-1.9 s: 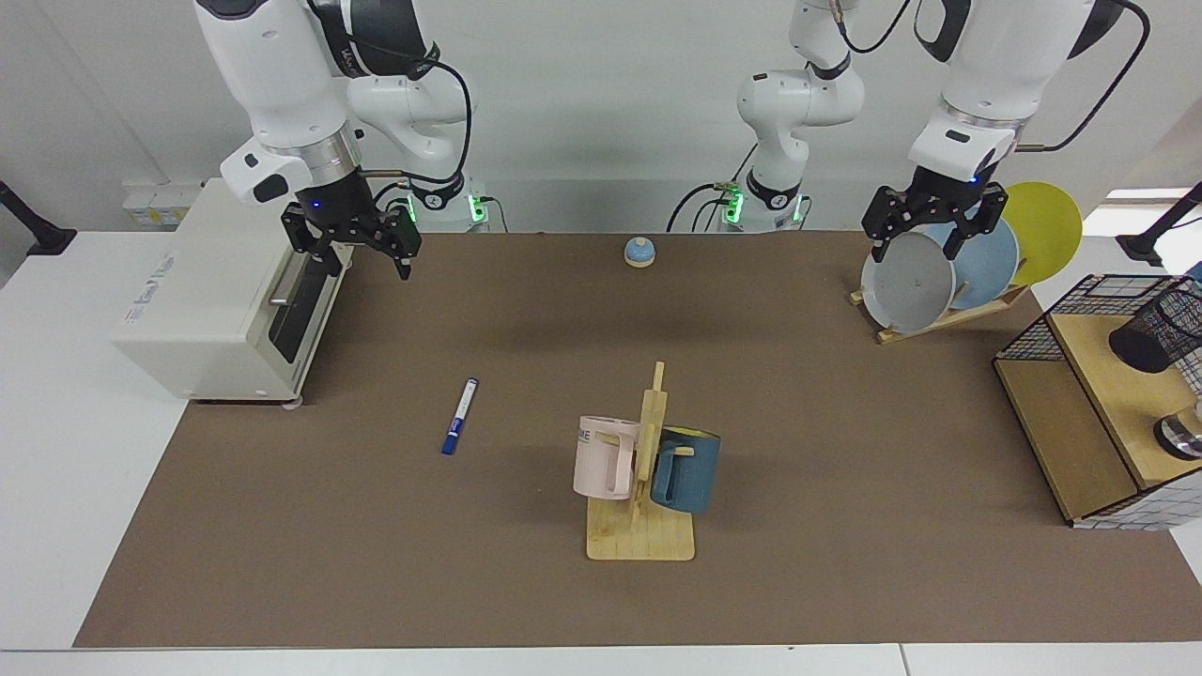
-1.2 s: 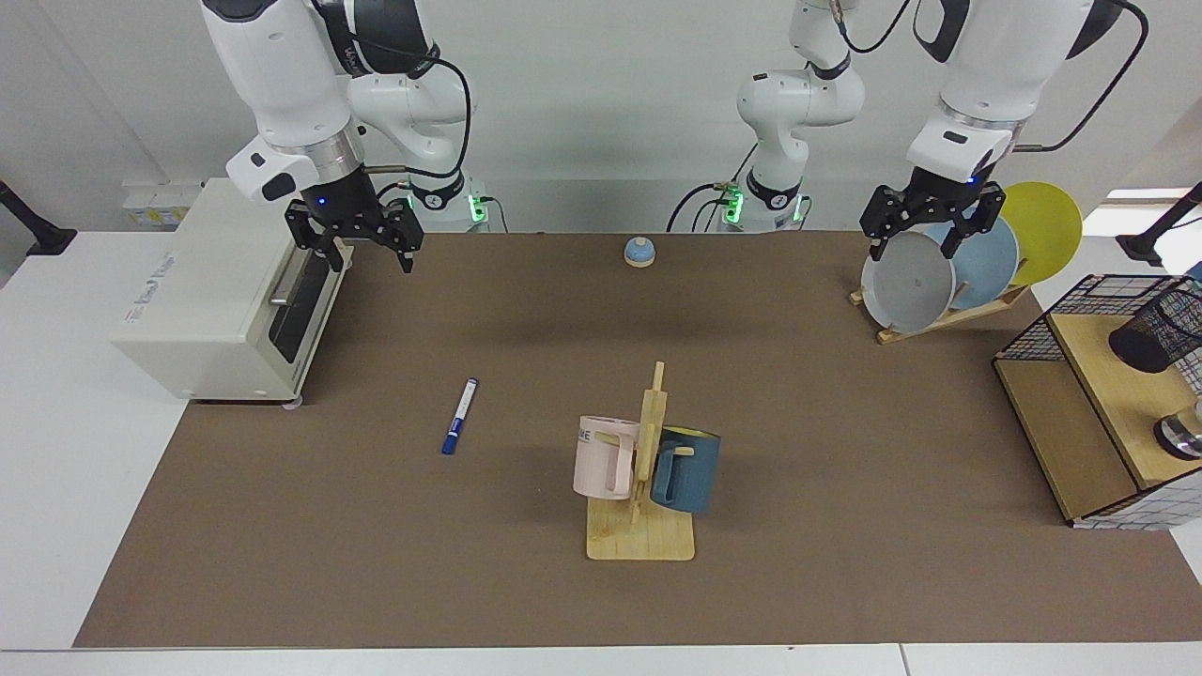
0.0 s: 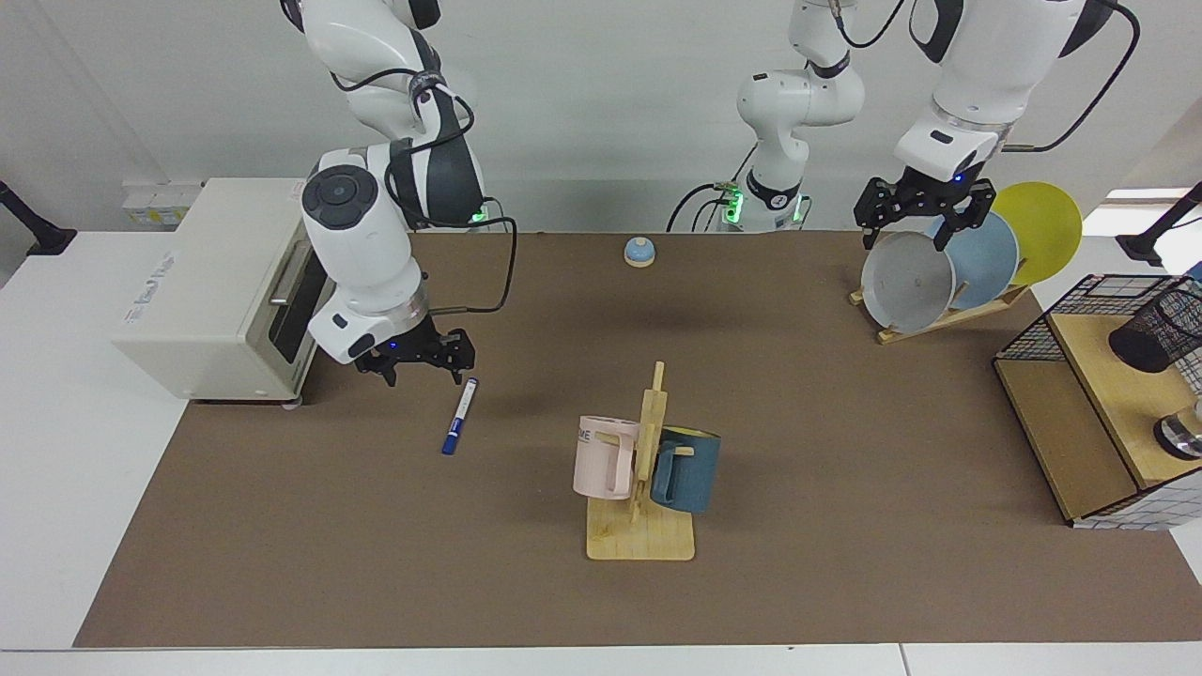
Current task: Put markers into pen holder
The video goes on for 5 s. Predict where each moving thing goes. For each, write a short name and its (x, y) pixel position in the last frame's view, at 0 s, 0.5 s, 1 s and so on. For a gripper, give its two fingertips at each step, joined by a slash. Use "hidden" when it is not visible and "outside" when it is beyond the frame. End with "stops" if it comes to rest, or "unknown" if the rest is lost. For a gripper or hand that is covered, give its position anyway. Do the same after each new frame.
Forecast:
blue and white marker: (458, 415) (458, 415) (458, 415) (458, 415) (458, 415) (460, 413) (476, 376) (498, 337) (542, 306) (618, 285) (631, 281)
robot's left gripper: (869, 246)/(935, 247) (870, 246)/(936, 247) (872, 247)/(938, 247) (872, 247)/(938, 247) (872, 247)/(938, 247) (872, 246)/(938, 247) (868, 243)/(935, 254) (850, 237)/(913, 256) (820, 228)/(878, 253) (758, 210)/(808, 244) (713, 193)/(757, 236)
robot's right gripper: (396, 382)/(457, 380) (411, 403)/(468, 406) (420, 436)/(474, 442) (431, 444)/(474, 450) (440, 448)/(456, 450) (445, 447)/(454, 449) (456, 418)/(465, 420) (467, 368)/(476, 372) (510, 335)/(516, 341) (587, 310)/(593, 316) (600, 303)/(605, 310)

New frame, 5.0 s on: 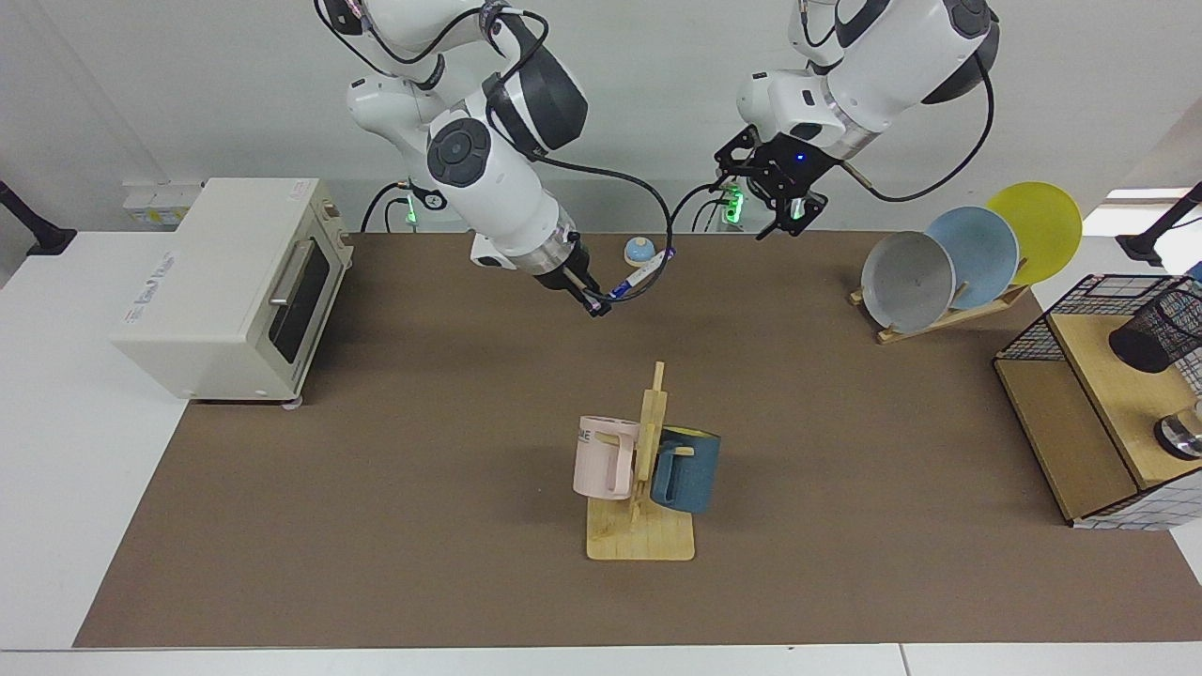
blue and white marker: (631, 282) (670, 239) (670, 219) (672, 216) (672, 222) (680, 223) (687, 239) (747, 261) (842, 277) (949, 289) (1014, 289)
robot's left gripper: (713, 193)/(757, 236) (682, 184)/(723, 228) (676, 189)/(714, 231) (677, 198)/(706, 232) (682, 210)/(688, 219) (684, 212)/(691, 220) (694, 219)/(702, 226) (751, 240)/(761, 244) (855, 256)/(866, 261) (977, 261)/(988, 267) (1044, 261)/(1055, 267)
robot's right gripper: (599, 303)/(605, 310) (634, 265)/(640, 272) (631, 244)/(637, 251) (634, 241)/(640, 248) (635, 245)/(641, 252) (629, 231)/(654, 262) (578, 242)/(616, 274) (523, 274)/(568, 300) (499, 284)/(548, 307) (487, 289)/(536, 312) (392, 317)/(453, 325)

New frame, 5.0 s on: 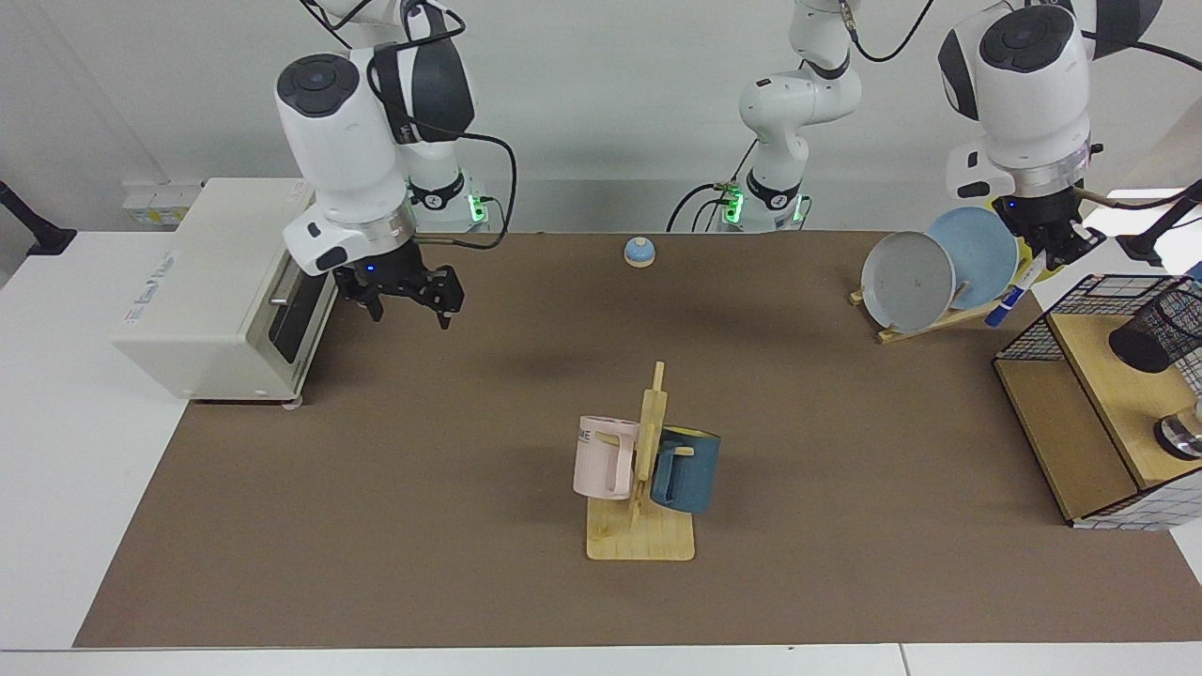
blue and white marker: (1018, 289) (1073, 279) (1155, 257) hidden hidden hidden hidden hidden hidden (1196, 301) (1178, 314)
robot's left gripper: (1046, 260)/(1058, 267) (1114, 246)/(1125, 254) outside outside outside outside outside outside outside outside outside
robot's right gripper: (383, 317)/(446, 324) (321, 275)/(390, 277) (328, 267)/(397, 269) stops

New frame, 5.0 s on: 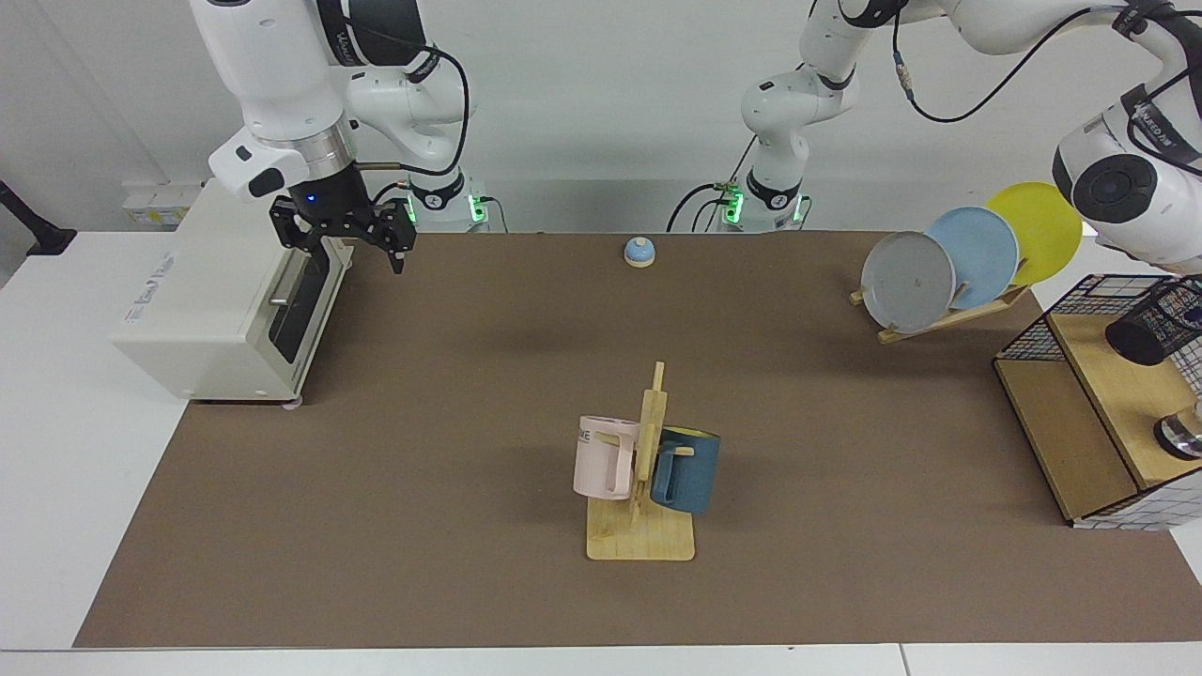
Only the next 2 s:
robot's left gripper: outside outside outside outside (1108, 277)/(1184, 309)

